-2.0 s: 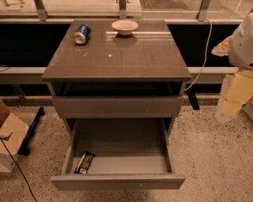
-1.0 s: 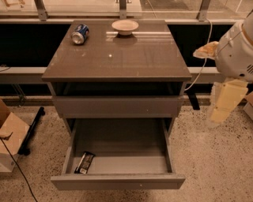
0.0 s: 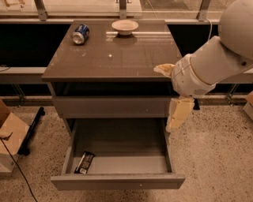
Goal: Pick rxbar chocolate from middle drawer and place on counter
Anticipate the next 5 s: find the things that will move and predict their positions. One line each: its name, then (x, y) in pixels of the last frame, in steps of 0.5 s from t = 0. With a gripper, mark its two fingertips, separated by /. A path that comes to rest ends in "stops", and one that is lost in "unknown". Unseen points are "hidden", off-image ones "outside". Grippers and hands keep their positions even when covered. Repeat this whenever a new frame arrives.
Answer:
robot gripper: (154, 69)/(169, 131) (149, 71)/(166, 131) (138, 75)/(155, 131) (127, 86)/(145, 136) (118, 95)/(137, 142) (117, 100)/(133, 144) (117, 103)/(134, 145) (112, 113)/(133, 149) (109, 120)/(133, 153) (108, 125)/(132, 157) (104, 128)/(128, 160)

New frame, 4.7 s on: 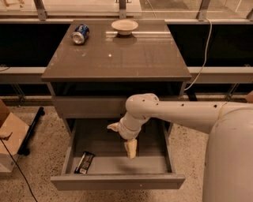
robot gripper: (107, 127)/(132, 158) (103, 129)/(126, 161) (99, 131)/(120, 164) (95, 133)/(114, 166) (93, 134)/(110, 168) (91, 135)/(107, 169) (88, 137)/(102, 170) (84, 139)/(96, 172) (81, 141)/(92, 174) (79, 147)/(90, 174) (78, 150)/(88, 175)

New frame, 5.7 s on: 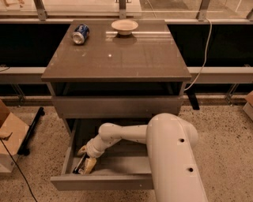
black rxbar chocolate bar: (83, 164) (82, 165) (82, 166) (84, 156) (85, 147) (87, 140) (94, 128) (99, 108) (101, 82) (105, 60) (112, 47)
robot gripper: (77, 154)/(85, 174) (78, 160)/(84, 174) (79, 161)/(84, 174) (80, 149)/(85, 162) (80, 139)/(87, 154) (83, 131)/(89, 146) (89, 119)/(96, 135) (93, 98)/(101, 115) (95, 72)/(104, 91) (99, 49)/(107, 69) (108, 35)/(112, 55)

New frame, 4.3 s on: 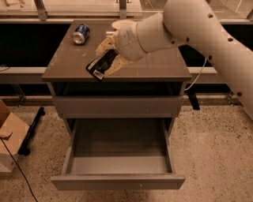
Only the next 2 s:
black rxbar chocolate bar: (103, 64) (110, 51) (112, 49) stops
robot gripper: (96, 53)/(106, 74) (105, 39)/(111, 60) (109, 38)/(113, 56) (109, 41)/(112, 57) (106, 39)/(111, 56)

